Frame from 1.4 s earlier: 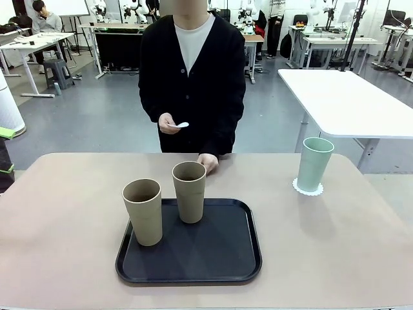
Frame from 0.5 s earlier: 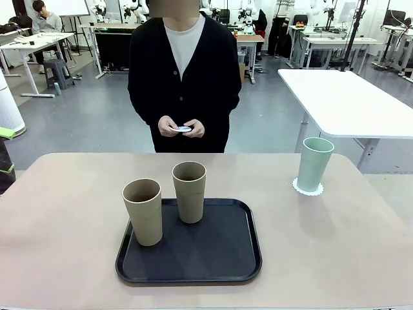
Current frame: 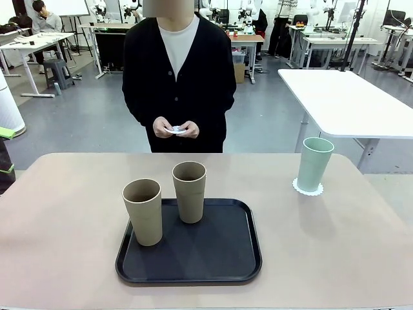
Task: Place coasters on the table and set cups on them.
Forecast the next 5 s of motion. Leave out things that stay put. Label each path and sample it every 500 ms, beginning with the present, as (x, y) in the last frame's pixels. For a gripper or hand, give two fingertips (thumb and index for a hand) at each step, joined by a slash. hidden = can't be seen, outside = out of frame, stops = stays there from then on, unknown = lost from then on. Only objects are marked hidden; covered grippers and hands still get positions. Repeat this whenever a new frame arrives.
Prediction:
white paper coaster: (176, 130) (178, 129) (181, 129) (183, 128) (184, 128) (185, 128) (186, 128) stops
hand on the left: (171, 129)/(171, 134) (174, 128)/(174, 133) (177, 127)/(177, 132) (179, 127)/(180, 131) (180, 127)/(181, 131) (182, 127)/(182, 132) (182, 128)/(183, 132) stops
hand on the right: (181, 127)/(177, 135) (183, 127)/(179, 134) (186, 127)/(182, 132) (188, 127)/(185, 131) (189, 127)/(185, 131) (190, 128)/(186, 132) (191, 128)/(187, 132) stops
robot's right gripper: outside outside (398, 104)/(408, 109) (321, 134)/(329, 155) (302, 153)/(309, 170) (300, 150)/(307, 168) (285, 125)/(284, 138) (253, 154)/(255, 172) (240, 166)/(243, 185) (228, 175)/(230, 193) (225, 179)/(227, 197)

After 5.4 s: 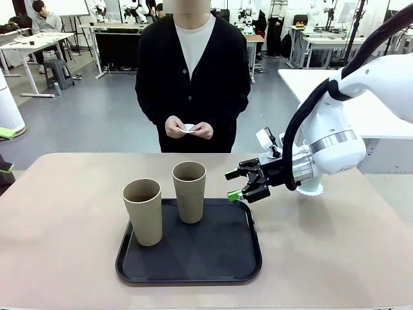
brown cup: (190, 192) (190, 192) (190, 192) (190, 192) (190, 192) (190, 192) (190, 192) (189, 191) (189, 190) (188, 189) (186, 183)
robot's right gripper: (226, 178)/(228, 197) (221, 184)/(223, 202) (209, 194)/(210, 212) (202, 195)/(203, 214) (201, 194)/(202, 214) (198, 192)/(200, 213) (193, 190)/(195, 211) (193, 192)/(195, 212) (190, 189)/(192, 209) (185, 191)/(186, 202) (185, 192)/(185, 201)

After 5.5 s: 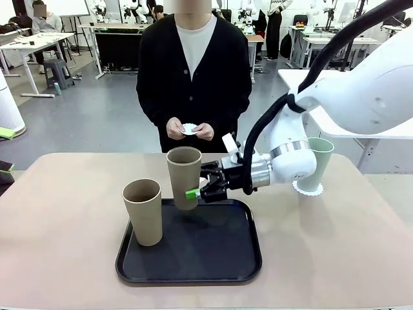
brown cup: (185, 178) (180, 147) (179, 141) (185, 120) (187, 117) (189, 120) (190, 123) (192, 126) (193, 128) stops
robot's right gripper: (185, 179)/(186, 195) (180, 145)/(180, 160) (181, 144)/(180, 159) (188, 127)/(191, 140) (184, 123)/(191, 133) (190, 127)/(200, 138) (187, 127)/(198, 138) (190, 130)/(203, 142) (192, 131)/(202, 143) (191, 133)/(199, 143) (191, 134)/(199, 143)

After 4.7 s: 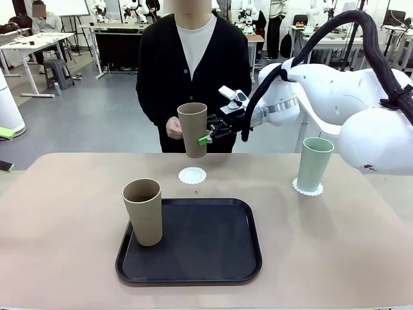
brown cup: (194, 129) (195, 134) (198, 143) (197, 147) (192, 150) (192, 151) (192, 153) stops
robot's right gripper: (191, 132)/(199, 142) (192, 136)/(200, 147) (195, 145)/(204, 157) (194, 148)/(203, 159) (189, 152)/(198, 162) stops

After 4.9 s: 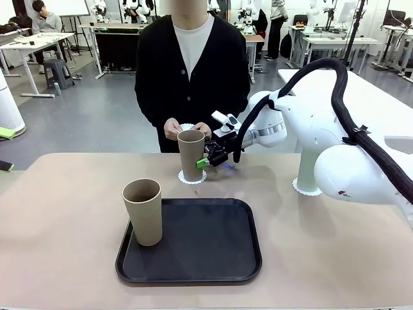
robot's right gripper: (187, 153)/(197, 164) (188, 155)/(198, 165) (189, 154)/(199, 164) (193, 151)/(203, 161) (201, 146)/(210, 156) (218, 134)/(217, 142) (259, 133)/(243, 140) (259, 132)/(239, 138) (261, 132)/(240, 138) (261, 132)/(240, 138) (280, 139)/(256, 144)

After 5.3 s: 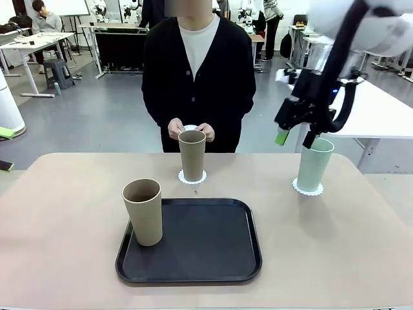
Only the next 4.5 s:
white paper coaster: (190, 130) (185, 132) (184, 133) (186, 134) (157, 141) (102, 169) (76, 187) stops
hand on the left: (184, 131)/(184, 136) (180, 133)/(180, 138) (178, 134)/(178, 138) (179, 133)/(179, 138) (147, 138)/(150, 143) (95, 164)/(91, 163) (67, 173)/(70, 177) (118, 151)/(123, 160) (192, 127)/(189, 134) (189, 127)/(185, 135)
hand on the right: (195, 130)/(197, 135) (191, 130)/(193, 136) (191, 131)/(193, 136) (195, 131)/(196, 137) (191, 123)/(187, 130) (188, 117)/(181, 125) (188, 117)/(181, 125) (183, 118)/(179, 125) (177, 119)/(177, 124) (174, 119)/(174, 124)
robot's right gripper: (305, 147)/(280, 143) (328, 142)/(321, 121) (355, 170)/(362, 147) (368, 178)/(377, 154) stops

